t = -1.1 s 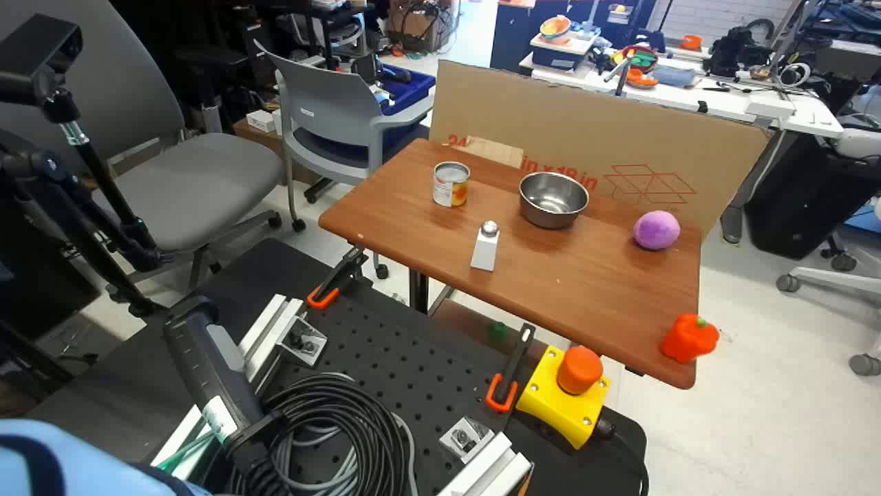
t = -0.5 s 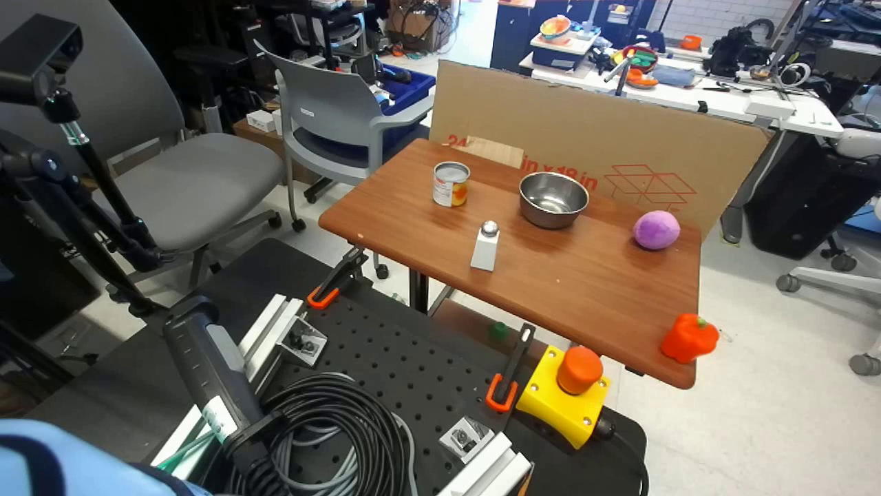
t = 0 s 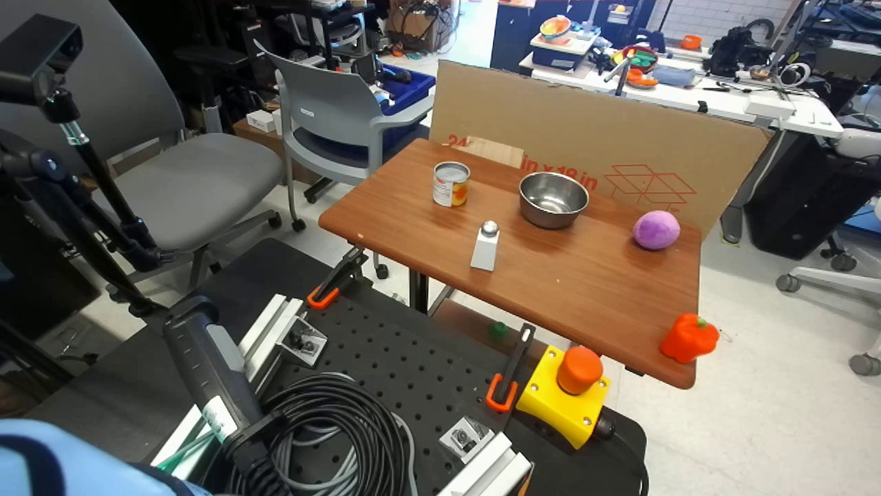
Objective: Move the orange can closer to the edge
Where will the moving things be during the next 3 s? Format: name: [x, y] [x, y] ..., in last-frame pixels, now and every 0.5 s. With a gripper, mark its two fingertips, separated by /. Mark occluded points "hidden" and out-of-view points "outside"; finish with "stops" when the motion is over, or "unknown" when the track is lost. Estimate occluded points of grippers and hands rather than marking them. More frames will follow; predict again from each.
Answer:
orange and white can: [450, 185] [450, 185] [450, 185] [450, 185] [448, 187] [444, 193] [439, 200]
black robot gripper: outside outside [425, 118]/[474, 140] [454, 133]/[494, 152] [465, 146]/[501, 163] [458, 159]/[492, 177] [451, 172]/[483, 191]

